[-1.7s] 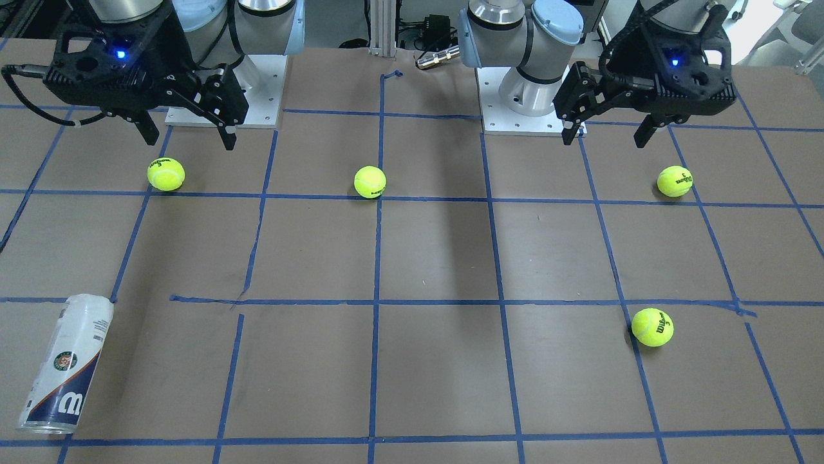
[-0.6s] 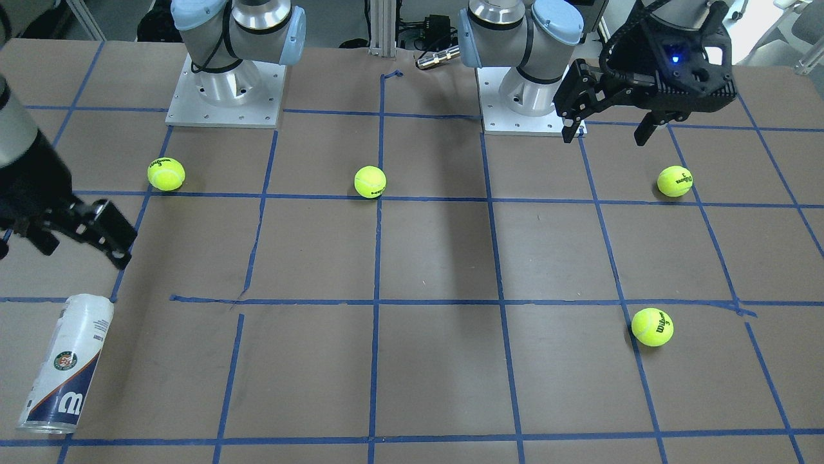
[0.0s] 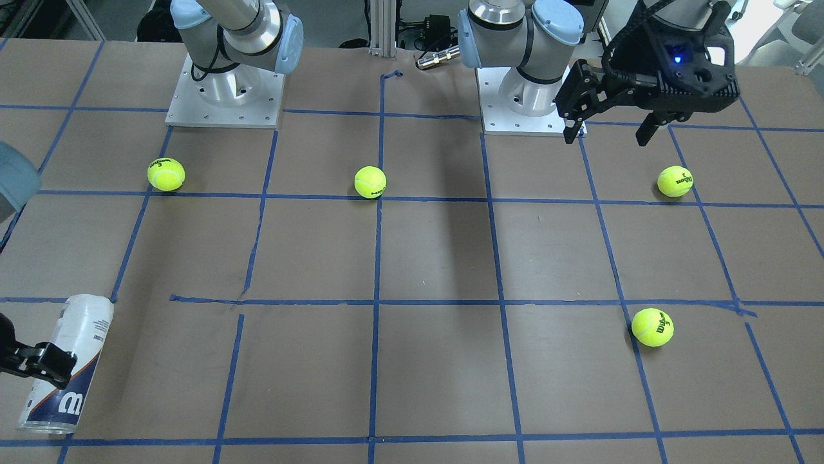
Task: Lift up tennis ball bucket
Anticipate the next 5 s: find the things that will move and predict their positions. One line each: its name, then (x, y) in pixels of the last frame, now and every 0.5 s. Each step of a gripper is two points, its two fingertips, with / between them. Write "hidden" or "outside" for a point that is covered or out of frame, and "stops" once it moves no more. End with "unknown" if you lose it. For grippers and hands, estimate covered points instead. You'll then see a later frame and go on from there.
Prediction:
white and blue tennis ball can: (67, 363) (67, 363) (67, 363) (67, 363) (68, 363) (68, 363) (69, 363) (67, 363) (89, 361) (134, 355) (181, 350)
robot's right gripper: (63, 382)/outside (68, 406)/(9, 402) (79, 405)/(24, 404) (83, 411)/(28, 413) (86, 417)/(32, 420) (87, 416)/(36, 420) (93, 412)/(40, 416) (90, 413)/(47, 416) (83, 413)/(43, 417) (142, 406)/(96, 417) (209, 399)/(158, 413)

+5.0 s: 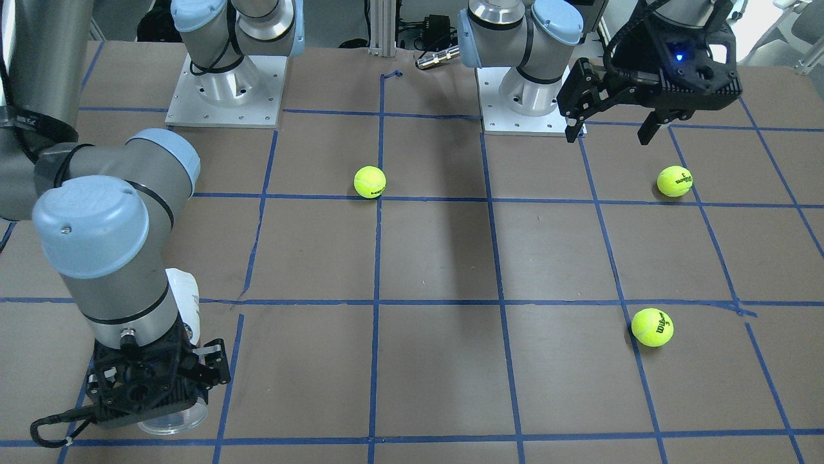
white and blue tennis ball can: (176, 351) (271, 344) (365, 337) (414, 333) (421, 330) (424, 326) (418, 315) (413, 315) (409, 315) (405, 315) (403, 307)
robot's right gripper: (205, 400)/(154, 414) (331, 382)/(289, 400) (410, 377)/(370, 403) (467, 364)/(428, 393) (473, 359)/(436, 385) (465, 344)/(434, 369) (465, 320)/(450, 350) (480, 302)/(478, 329) (469, 307)/(475, 334) (452, 305)/(455, 333) (444, 292)/(446, 324)

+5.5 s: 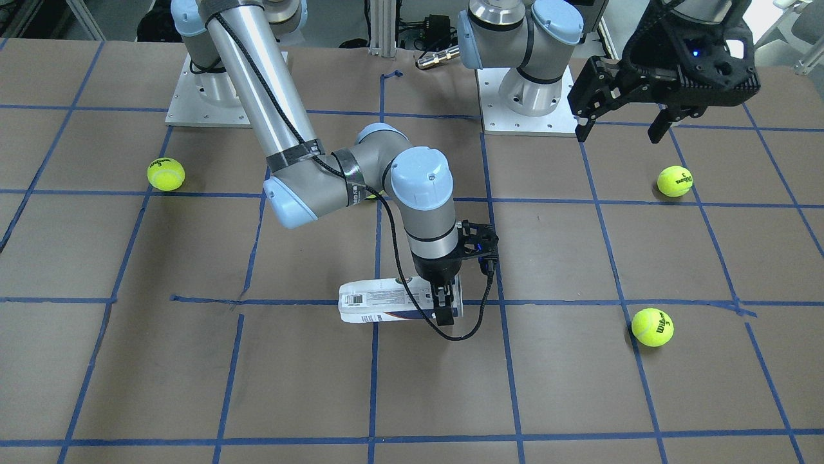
robot's left gripper: (648, 139)/(581, 139) (645, 138)/(578, 137) (633, 143)/(568, 140) (627, 151)/(564, 147) (592, 207)/(536, 200) (524, 278)/(481, 265) (492, 299)/(456, 289) (476, 301)/(445, 294) (465, 300)/(440, 295) (450, 302)/(434, 298) (443, 303)/(434, 301)
robot's right gripper: (446, 288)/(448, 319) (447, 281)/(449, 318) (442, 283)/(443, 315) (415, 273)/(410, 317) (322, 251)/(291, 299) (214, 208)/(150, 247) (184, 192)/(105, 212) (188, 167)/(117, 165) (209, 166)/(144, 163) (220, 171)/(159, 170) (222, 169)/(161, 169)

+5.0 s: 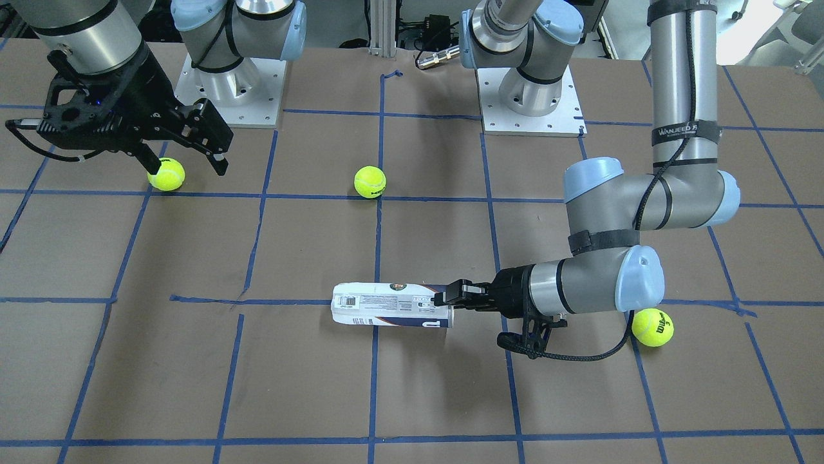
white and blue tennis ball can: (391, 305) (391, 304) (416, 308) (456, 316) (473, 329) (475, 336) stops
robot's left gripper: (443, 303)/(434, 301) (435, 303)/(435, 303) (436, 293)/(436, 293) (461, 291)/(461, 291) (467, 298)/(467, 298) (458, 313)/(458, 313) (475, 302)/(437, 297) (506, 230)/(438, 222) (547, 164)/(481, 159) (616, 146)/(550, 138) (625, 143)/(557, 138)
robot's right gripper: (223, 170)/(161, 169) (211, 139)/(144, 139) (197, 131)/(128, 129) (194, 131)/(124, 128) (193, 129)/(124, 125) (196, 119)/(127, 115) (198, 117)/(130, 114) (203, 119)/(135, 116) (203, 119)/(135, 117) (203, 116)/(135, 114) (208, 108)/(143, 105)

